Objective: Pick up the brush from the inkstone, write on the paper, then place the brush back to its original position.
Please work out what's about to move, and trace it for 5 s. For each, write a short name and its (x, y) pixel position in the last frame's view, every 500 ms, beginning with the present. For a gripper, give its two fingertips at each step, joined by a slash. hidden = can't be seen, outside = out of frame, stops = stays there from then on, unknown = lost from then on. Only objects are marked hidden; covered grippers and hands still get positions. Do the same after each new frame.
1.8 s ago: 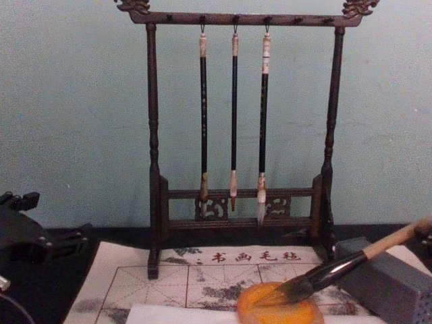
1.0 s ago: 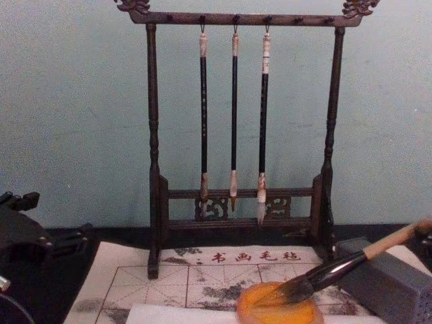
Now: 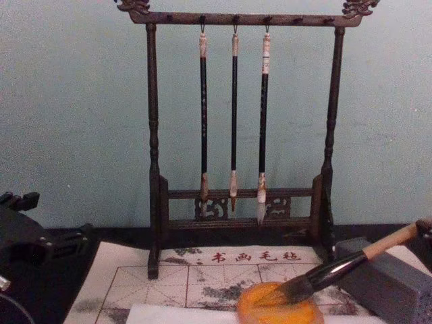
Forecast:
right gripper: (418, 224)/(422, 232) outside outside outside outside (405, 197)/(431, 233) (405, 197)/(431, 233) (404, 197)/(431, 234) (405, 200)/(430, 234) (407, 207)/(426, 231) (410, 214)/(421, 227)

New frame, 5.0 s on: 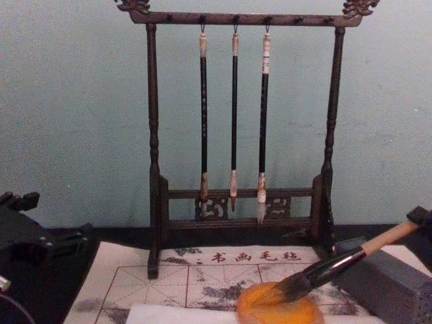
large calligraphy brush with wooden handle: (341, 263) (341, 263) (346, 254) (350, 244) (350, 238) (356, 260) (362, 282) (362, 290) (361, 309) (357, 322) (355, 323)
right gripper: (410, 214)/(421, 227) (410, 214)/(421, 227) (417, 208)/(427, 222) (424, 198)/(431, 213) (424, 186)/(431, 202) (427, 193)/(431, 209) (429, 200)/(431, 216) (424, 204)/(431, 218) (414, 219)/(431, 232) (402, 240)/(419, 252) (394, 247)/(411, 259)

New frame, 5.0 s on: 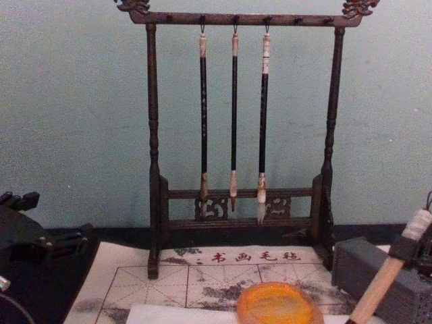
large calligraphy brush with wooden handle: (355, 323) (361, 323) (366, 323) (374, 323) (386, 322) (389, 308) (386, 297) (382, 286) (376, 273) (363, 262) (349, 258)
right gripper: (394, 247)/(411, 259) (398, 249)/(416, 261) (403, 250)/(421, 263) (411, 251)/(428, 263) (428, 246)/(431, 258) outside outside outside outside outside (419, 198)/(430, 213)

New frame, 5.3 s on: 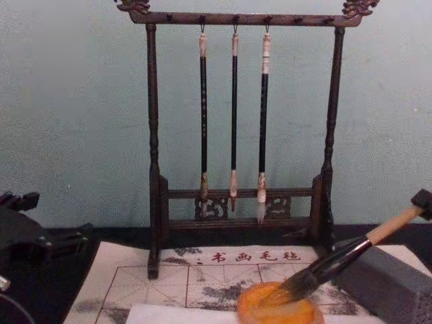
large calligraphy brush with wooden handle: (345, 256) (344, 260) (343, 264) (342, 268) (343, 270) stops
right gripper: (414, 198)/(426, 213) (412, 203)/(424, 218) (410, 208)/(422, 223) (408, 213)/(420, 227) (410, 218)/(422, 231) (410, 219)/(422, 232) (409, 217)/(425, 234) (404, 211)/(431, 238) (403, 203)/(431, 239) (407, 204)/(431, 239) (419, 213)/(431, 246)

